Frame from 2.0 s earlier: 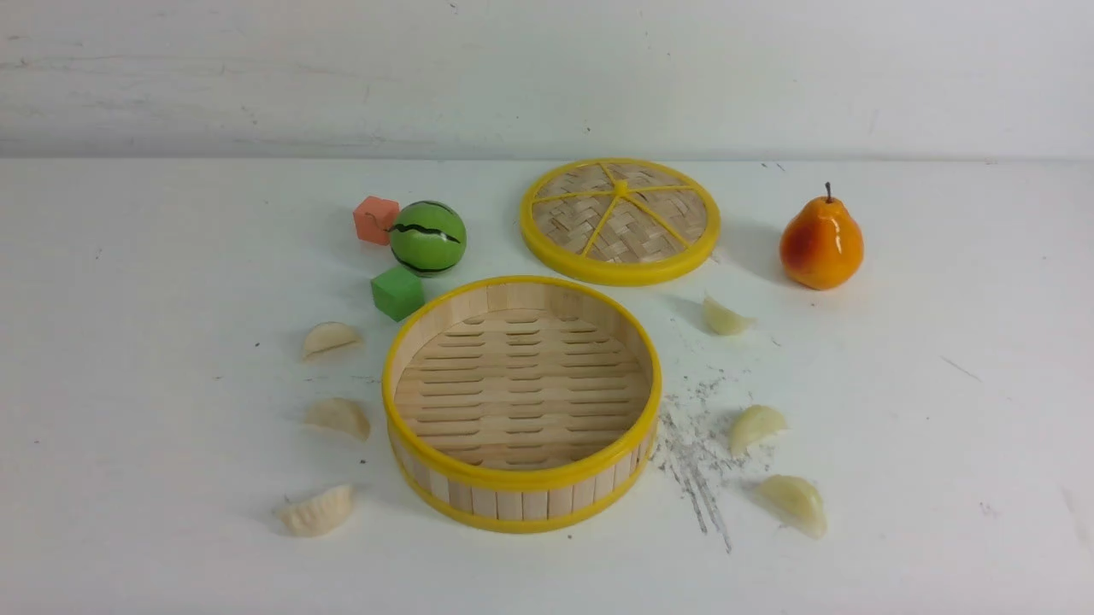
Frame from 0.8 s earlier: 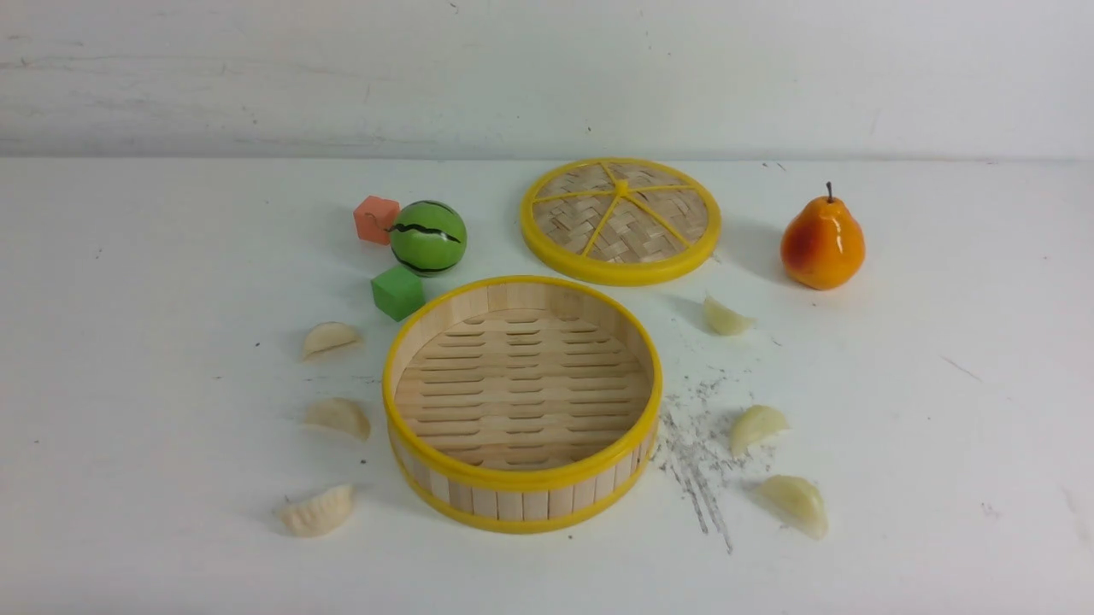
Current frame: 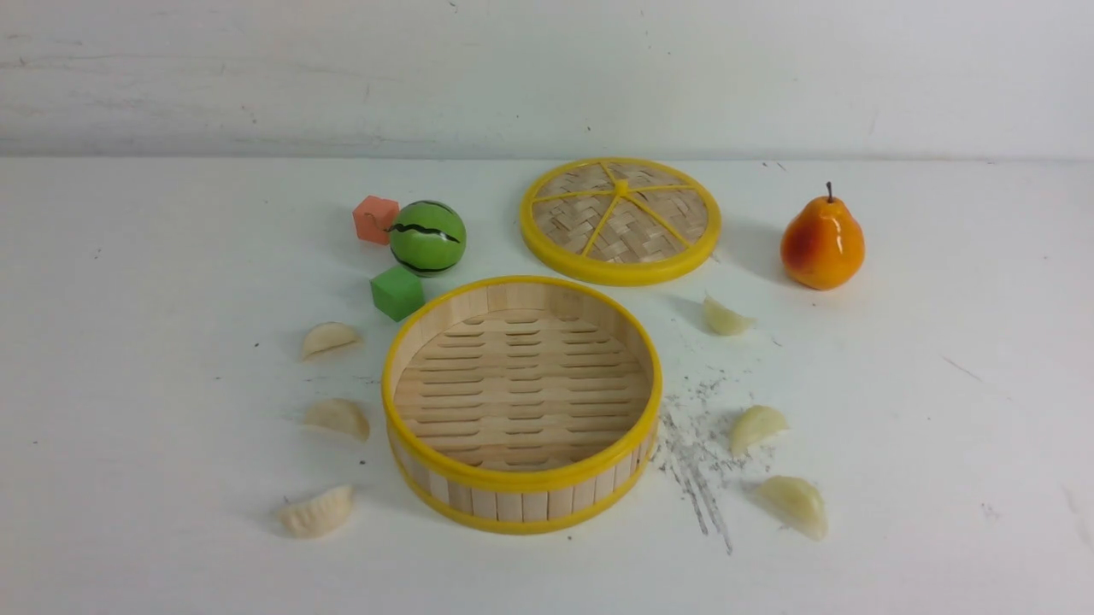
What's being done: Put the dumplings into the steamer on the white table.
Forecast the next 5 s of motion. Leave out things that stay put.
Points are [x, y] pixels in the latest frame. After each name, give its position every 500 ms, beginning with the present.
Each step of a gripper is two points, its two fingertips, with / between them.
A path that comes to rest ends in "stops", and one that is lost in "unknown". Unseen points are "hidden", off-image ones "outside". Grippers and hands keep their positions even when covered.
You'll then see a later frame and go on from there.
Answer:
white dumpling: [318, 511] [318, 511] [318, 511] [317, 516] [315, 520] [354, 499] [447, 414] [509, 357] stops
robot's left gripper: outside outside [246, 449]/[246, 449] [278, 480]/[317, 506] [323, 517]/[341, 528] [365, 428]/[389, 425] [508, 334]/[529, 329] [483, 316]/[535, 305] [257, 378]/[310, 359] [295, 416]/[342, 383] [321, 412]/[342, 401]
robot's right gripper: outside outside outside [933, 609]/[935, 608] outside/[932, 613] [929, 607]/[932, 605] [929, 596]/[934, 593] [938, 603]/[943, 599] [931, 599]/[936, 596] [927, 589]/[933, 586] [924, 599]/[932, 594]

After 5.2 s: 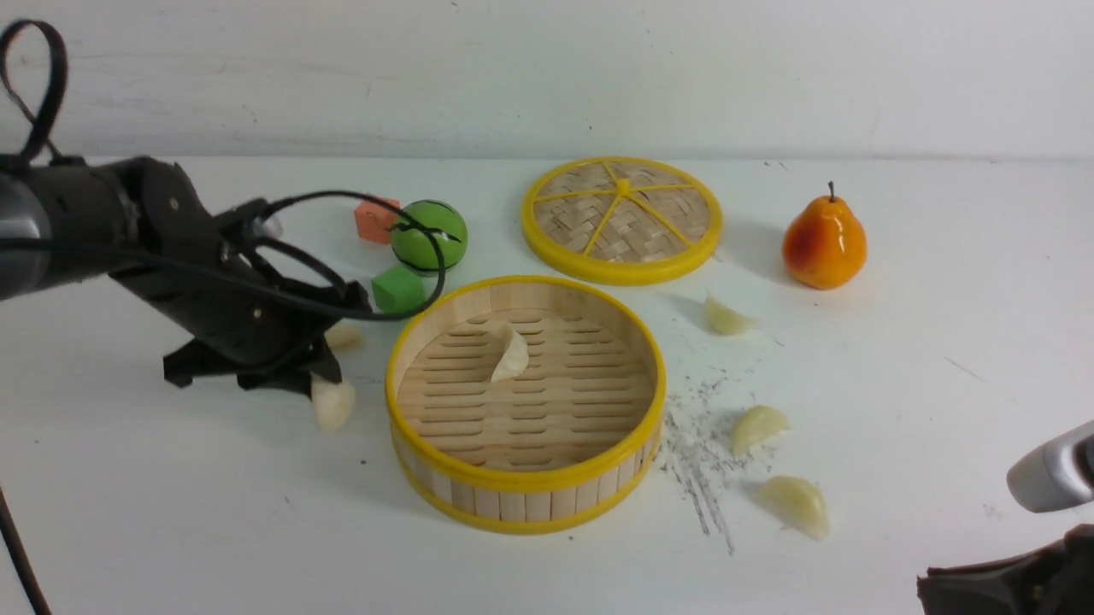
white dumpling: [332, 400] [465, 326] [467, 366] stops
white dumpling: [330, 340] [330, 340] [330, 340] [330, 340] [326, 340] [362, 294] [530, 327] [561, 353] stops
pale green dumpling: [795, 502] [795, 502] [795, 502] [795, 502] [795, 502] [795, 502] [795, 502] [795, 502] [796, 506] [797, 511] [822, 516]
robot's left gripper: [318, 386]/[337, 378] [449, 297]/[468, 293] [460, 333]/[487, 331] [326, 271]/[370, 290] [316, 327]/[345, 348] [362, 292]/[391, 294] [546, 326]/[576, 328] [534, 356]/[587, 361] [460, 151]/[490, 157] [193, 320]/[210, 326] outside
robot's right gripper: [924, 599]/[932, 595] [924, 593]/[933, 588] [924, 604]/[934, 597] [925, 603]/[936, 597] [931, 607]/[943, 599] [934, 598]/[947, 590] [933, 593]/[947, 584] [926, 609]/[942, 598] [817, 493]/[859, 473] [751, 494]/[784, 473] [781, 497]/[802, 487]

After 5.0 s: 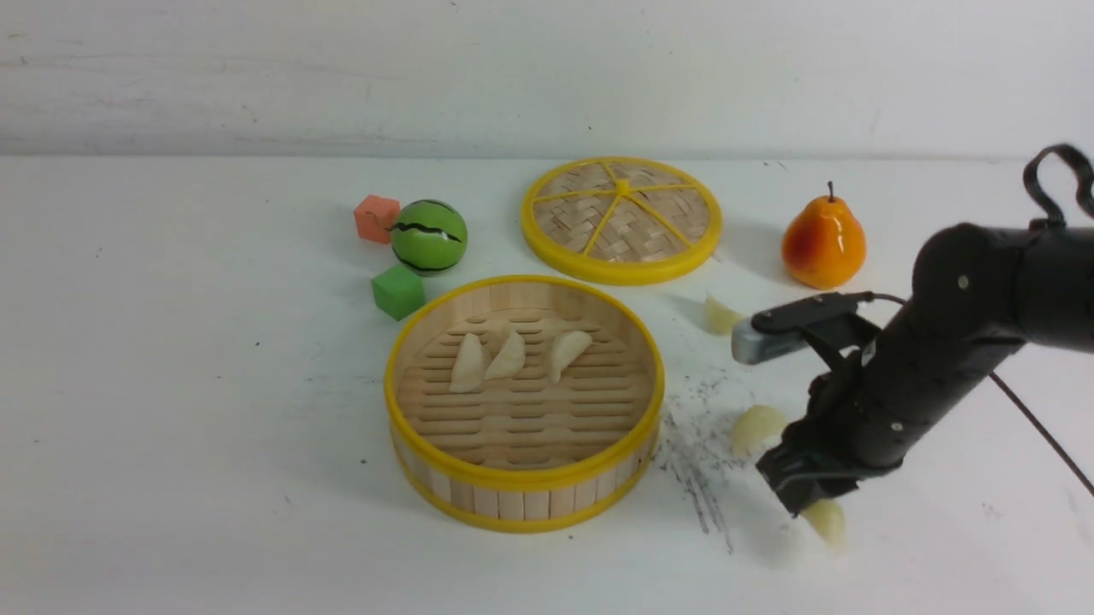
pale green dumpling: [822, 516] [547, 428] [488, 419] [483, 430] stops
pale green dumpling: [757, 429] [757, 429] [756, 430] [755, 431] [763, 421] [785, 393] [741, 388] [598, 420] [538, 429] stops
pale green dumpling: [727, 318] [727, 318] [727, 318] [727, 318] [727, 318] [727, 318] [727, 318] hidden hidden [727, 318] [694, 335]
robot's right gripper: [781, 497]/[802, 487] [483, 360]/[507, 347] [443, 404]/[492, 389] [713, 336]/[776, 332] [722, 402]/[775, 422] [749, 403]/[776, 406] [721, 310]/[750, 311] [535, 394]/[560, 394] [557, 330]/[622, 318] [722, 318]/[762, 300] [699, 325]/[727, 315]

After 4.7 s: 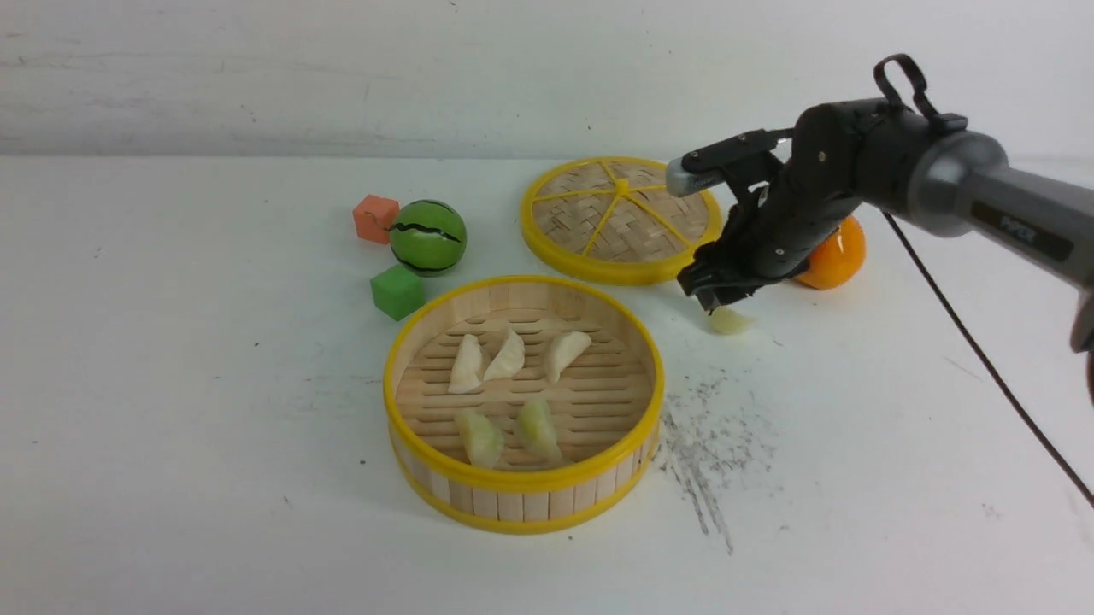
pale green dumpling: [727, 318] [673, 346] [619, 374] [585, 398] [580, 404] stops
robot's right gripper: [703, 299]/[741, 283] [707, 317]/[731, 309] [570, 345]/[595, 344] [563, 387]/[600, 384] [603, 264]/[651, 258] outside outside [1092, 577]/outside outside outside outside

